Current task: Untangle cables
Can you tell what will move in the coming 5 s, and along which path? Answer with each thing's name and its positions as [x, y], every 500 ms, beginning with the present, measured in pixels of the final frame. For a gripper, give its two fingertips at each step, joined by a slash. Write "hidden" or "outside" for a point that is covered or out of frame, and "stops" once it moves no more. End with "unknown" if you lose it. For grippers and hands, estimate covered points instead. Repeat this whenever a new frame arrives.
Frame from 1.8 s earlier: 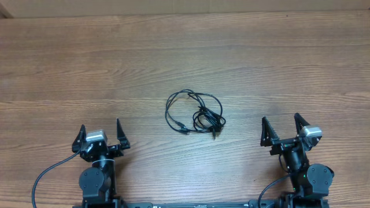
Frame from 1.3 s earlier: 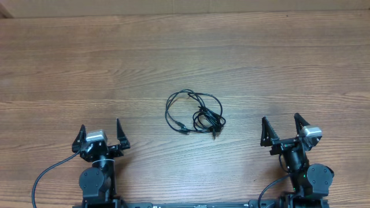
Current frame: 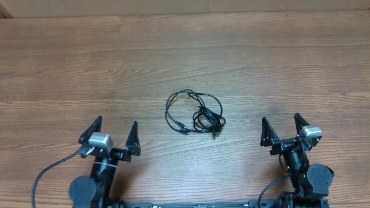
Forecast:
tangled black cables: [198, 113] [198, 113] [198, 113] [198, 113] [198, 113] [198, 111] [194, 101] [193, 103] [188, 116] [193, 120] [196, 127]
robot's left gripper: [101, 117]/[134, 122] [108, 102]/[139, 109] [148, 95]/[165, 103] [179, 119]/[205, 115] [181, 97]/[201, 118] [192, 102]/[199, 117] [193, 103]/[193, 103] [199, 101]/[200, 101] [191, 116]/[191, 116] [198, 118]/[198, 118] [206, 133]/[206, 133]

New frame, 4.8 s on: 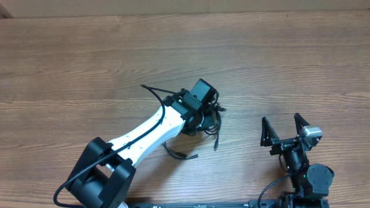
tangled black cables: [195, 122] [197, 135] stops
robot's left gripper: [205, 124]/[205, 124] [183, 144]/[210, 150] [189, 110]/[209, 123] [194, 126]/[211, 140] [189, 126]/[214, 140] [192, 121]/[218, 133] [197, 98]/[224, 112] [195, 85]/[225, 97] [174, 98]/[205, 108] [144, 123]/[178, 127] [182, 123]/[209, 127]
robot's right gripper: [266, 118]/[295, 114] [266, 118]/[295, 114] [266, 118]/[295, 114] [266, 118]/[295, 114] [266, 118]/[295, 114] [248, 131]/[261, 123] [248, 131]/[252, 132] [262, 130]/[271, 145] [259, 129]/[272, 145] [259, 128]/[270, 145] [265, 120]/[273, 139]

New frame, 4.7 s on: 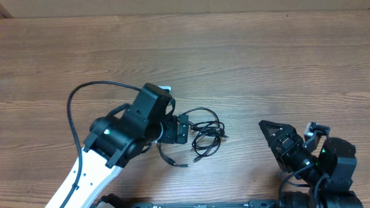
tangled black cables: [197, 136] [197, 136] [197, 136] [197, 136] [197, 136] [202, 132] [204, 128] [204, 128] [202, 130] [202, 129] [203, 126]
robot's left gripper: [156, 123]/[188, 126] [194, 122]/[221, 128] [198, 130]/[218, 133] [189, 131]/[206, 140] [193, 142]/[197, 144] [203, 141]/[203, 141] [214, 128]/[214, 128] [212, 130]/[213, 130] [209, 134]/[209, 135] [211, 130]/[211, 130] [210, 127]/[210, 128]
robot's right gripper: [261, 124]/[270, 141] [265, 120]/[274, 139] [270, 123]/[280, 143] [274, 122]/[285, 142] [272, 123]/[282, 143] [269, 129]/[274, 153] [269, 129]/[274, 154] [269, 129]/[274, 154] [273, 126]/[277, 151] [273, 137]/[275, 149] [265, 139]/[267, 149]

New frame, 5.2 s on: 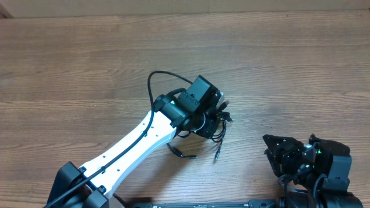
tangled black cables: [203, 126] [205, 118] [202, 106] [204, 106] [207, 109] [207, 109] [207, 109] [207, 109] [209, 113] [201, 114] [193, 124]
robot's left gripper: [212, 128]/[212, 128] [220, 115]/[220, 115] [213, 90]/[213, 90] [181, 86]/[189, 89] [169, 85]/[200, 90] [174, 100]/[204, 100] [188, 104]/[218, 99] [206, 107]/[229, 105] [216, 116]/[217, 116] [204, 109]/[204, 109] [196, 104]/[196, 104]
robot's right gripper: [265, 138]/[266, 150] [264, 137]/[268, 153] [265, 132]/[271, 157] [270, 132]/[279, 156] [272, 130]/[280, 154] [272, 133]/[279, 158] stops

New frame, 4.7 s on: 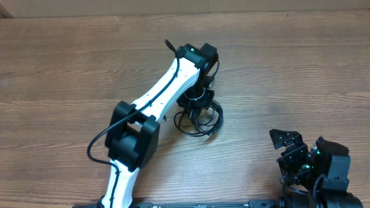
tangled black cables: [198, 114] [190, 133] [198, 126] [207, 118] [207, 119] [207, 119] [205, 122] [203, 124] [196, 125] [194, 123] [195, 122]
robot's left gripper: [199, 114]/[199, 114] [187, 131]/[187, 131] [196, 136]/[196, 136] [206, 118]/[207, 118] [206, 118]/[206, 118] [206, 118]/[206, 119] [206, 120]/[206, 120] [202, 125]/[202, 125] [198, 129]/[198, 129] [193, 124]/[193, 124] [194, 123]/[194, 123]
robot's right gripper: [272, 133]/[279, 158] [272, 133]/[279, 158] [272, 133]/[280, 158] [272, 134]/[279, 159] [262, 126]/[276, 141] [254, 126]/[265, 138] [238, 135]/[248, 143] [225, 136]/[231, 139] [213, 133]/[219, 136] [208, 131]/[214, 134] [207, 133]/[212, 136]

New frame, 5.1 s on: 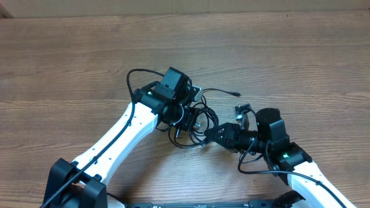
tangled black cables: [195, 121] [198, 122] [205, 124] [217, 127] [212, 129] [212, 129] [206, 128] [224, 106] [208, 113] [208, 117] [207, 98]
robot's left gripper: [194, 123]/[194, 123] [195, 124]/[195, 124] [209, 118]/[209, 118] [169, 88]/[169, 89] [173, 89]/[173, 89] [173, 84]/[173, 84] [172, 80]/[173, 85] [202, 99]/[216, 114] [189, 99]/[209, 119] [199, 109]/[199, 110] [153, 103]/[153, 103]
robot's right gripper: [206, 134]/[212, 137] [208, 132]/[214, 135] [219, 123]/[225, 127] [243, 132]/[250, 139] [229, 122]/[242, 131] [235, 116]/[247, 118] [231, 120]/[231, 120] [232, 76]/[233, 76] [220, 84]/[221, 84] [220, 83]/[220, 83] [321, 53]/[321, 53]

